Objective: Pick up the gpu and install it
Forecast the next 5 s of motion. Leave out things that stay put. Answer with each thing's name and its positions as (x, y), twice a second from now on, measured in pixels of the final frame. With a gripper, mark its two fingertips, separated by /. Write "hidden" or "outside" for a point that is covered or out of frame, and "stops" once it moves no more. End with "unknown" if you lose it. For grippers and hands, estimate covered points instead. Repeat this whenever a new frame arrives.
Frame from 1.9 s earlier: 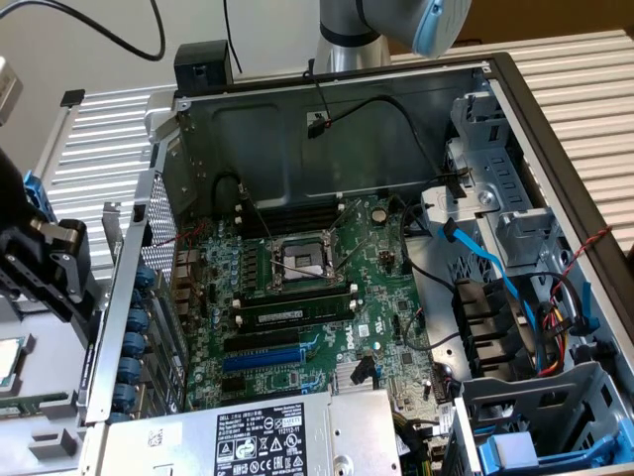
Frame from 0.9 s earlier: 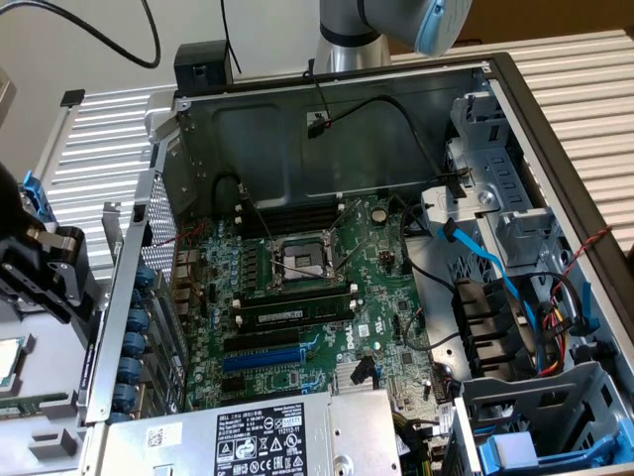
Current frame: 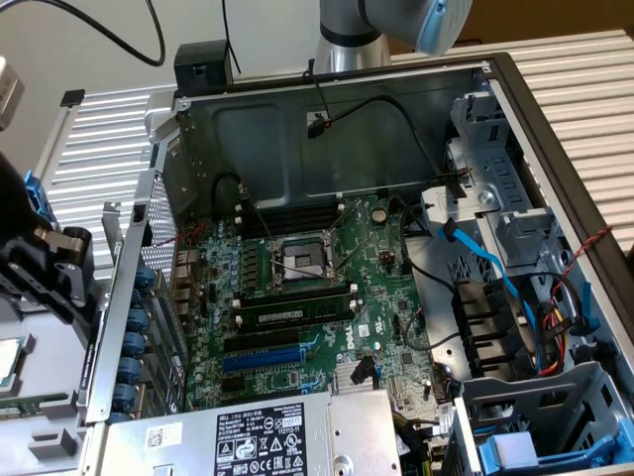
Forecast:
black two-finger gripper: (86, 337)/(108, 328) (82, 338)/(114, 329) (73, 337)/(121, 329) (76, 342)/(121, 334) (79, 347)/(122, 339) (82, 352)/(123, 344) (86, 356)/(123, 348) (89, 356)/(123, 349) (89, 353)/(122, 347) (84, 349)/(119, 343) (84, 351)/(118, 346)

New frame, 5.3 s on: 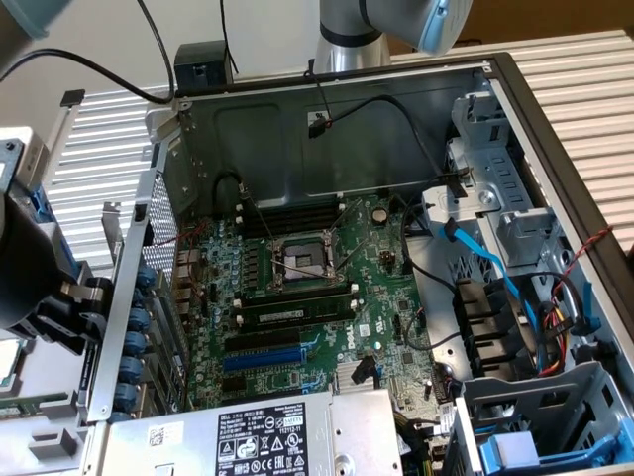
green graphics card: (103, 322) (101, 323) (99, 323) (98, 324) (96, 324) (94, 325) (90, 326) (87, 326) (86, 326) (84, 328) (80, 329)
black two-finger gripper: (84, 354)/(117, 348) (84, 353)/(111, 349) (82, 353)/(106, 349) (80, 353)/(103, 349) (78, 352)/(101, 349) (75, 351)/(98, 348) (70, 348)/(94, 347) (66, 345)/(91, 346) (64, 344)/(90, 345) (61, 345)/(87, 347) (56, 348)/(83, 350)

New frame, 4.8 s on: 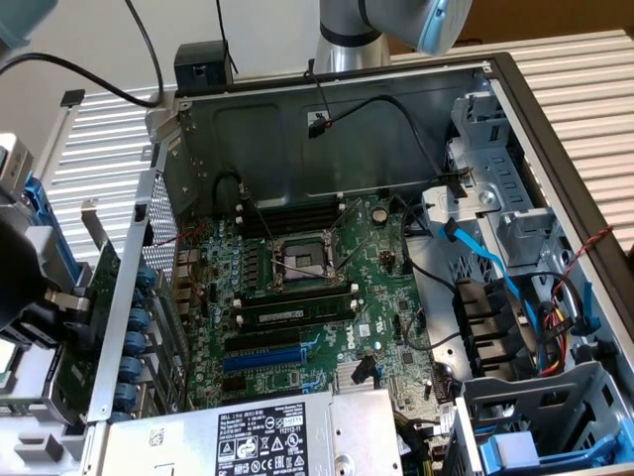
green graphics card: (82, 328) (77, 331) (72, 333) (67, 336) (62, 337) (52, 330) (43, 320) (35, 299) (27, 278) (19, 256) (12, 230)
black two-finger gripper: (58, 346)/(85, 348) (52, 350)/(79, 352) (45, 354)/(73, 356) (39, 358)/(66, 361) (31, 359)/(59, 362) (19, 350)/(48, 353) (9, 339)/(38, 342) (7, 321)/(28, 324) (4, 303)/(19, 305) (1, 285)/(10, 287) outside

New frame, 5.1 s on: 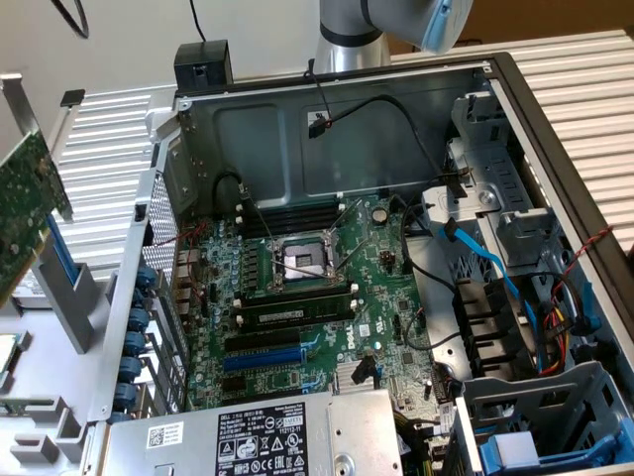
green graphics card: (11, 224) (6, 194) (3, 153) (2, 142) (2, 138) (8, 138) (20, 139) (41, 141) (66, 141) (92, 140) (119, 138)
black two-finger gripper: outside outside outside outside outside outside (2, 169)/(8, 169) (10, 172)/(34, 172) (32, 171)/(64, 171) (63, 168)/(95, 168) (94, 166)/(127, 165)

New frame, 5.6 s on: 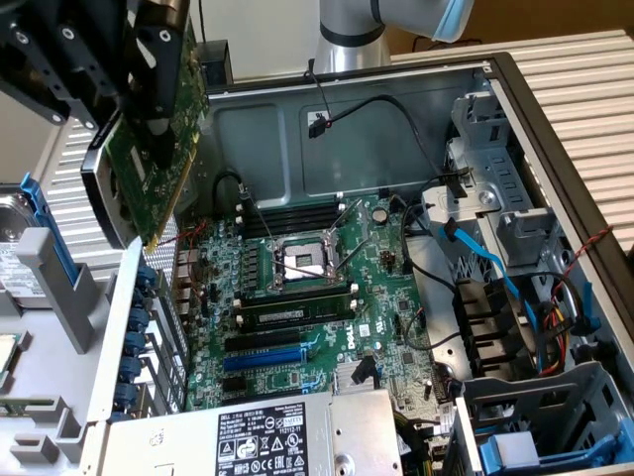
green graphics card: (152, 137) (160, 137) (168, 137) (177, 137) (178, 138) (178, 139) (178, 140) (177, 141) (174, 142) stops
black two-finger gripper: (131, 163)/(164, 162) (140, 161)/(173, 160) (149, 160)/(182, 159) (159, 159)/(191, 157) (160, 159)/(194, 156) (160, 160)/(195, 156) (159, 161)/(195, 155) (159, 161)/(196, 155) (156, 164)/(192, 155) stops

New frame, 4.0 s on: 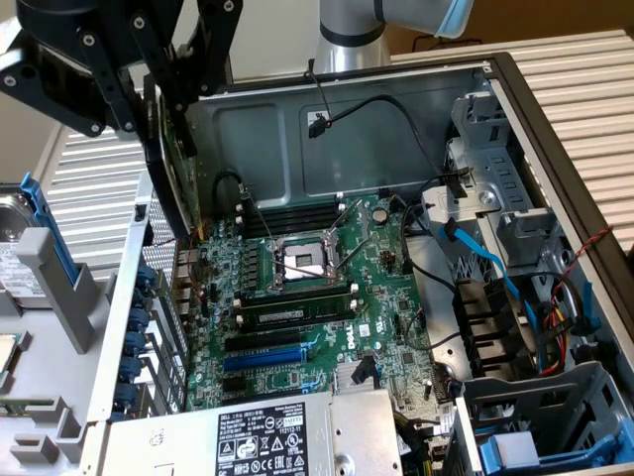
green graphics card: (174, 142) (172, 144) (174, 146) (179, 148) (179, 148) (179, 148) (179, 148) (182, 149) (186, 150) (190, 151) (193, 152)
black two-finger gripper: (156, 164)/(192, 155) (153, 166)/(188, 155) (155, 168)/(190, 154) (161, 169)/(196, 153) (161, 169)/(196, 153) (161, 169)/(196, 153) (161, 169)/(196, 153) (165, 170)/(199, 153) (170, 171)/(201, 153) (175, 173)/(204, 153) (179, 174)/(207, 153)

